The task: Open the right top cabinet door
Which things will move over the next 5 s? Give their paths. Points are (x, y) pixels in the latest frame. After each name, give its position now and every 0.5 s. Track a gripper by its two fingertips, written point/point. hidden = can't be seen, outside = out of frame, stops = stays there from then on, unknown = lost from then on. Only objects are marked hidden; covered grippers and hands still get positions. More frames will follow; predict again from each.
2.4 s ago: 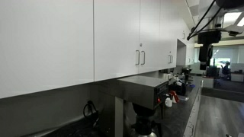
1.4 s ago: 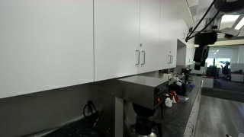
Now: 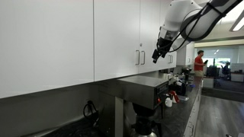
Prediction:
gripper: (162, 57)/(155, 62) (158, 54)/(149, 58) (155, 52)/(146, 57) (154, 52)/(145, 57) (154, 51)/(145, 55) (154, 48)/(145, 53) (155, 50)/(147, 55) (156, 53)/(147, 59) (151, 53)/(143, 59) (151, 52)/(143, 58) (153, 50)/(144, 56)

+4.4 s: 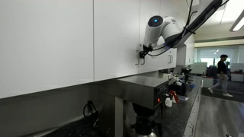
white cabinet door with metal handle: (149, 35) (150, 35) (151, 35) (154, 36) (155, 36) (158, 36) (160, 36) (164, 37) (168, 37) (173, 37) (177, 36)
gripper: (151, 52)/(143, 58) (152, 51)/(144, 57) (158, 48)/(148, 54) (163, 48)/(153, 54) (167, 48)/(156, 53) (171, 49)/(160, 53) (175, 49)/(164, 53) (183, 50)/(172, 53) (191, 50)/(179, 53) (203, 48)/(190, 52) (215, 43)/(201, 47)

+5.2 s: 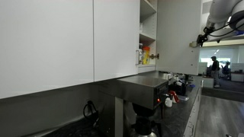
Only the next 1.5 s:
gripper: (217, 42)/(202, 46) (221, 41)/(205, 47) (208, 44)/(196, 48) (192, 46)/(183, 47)

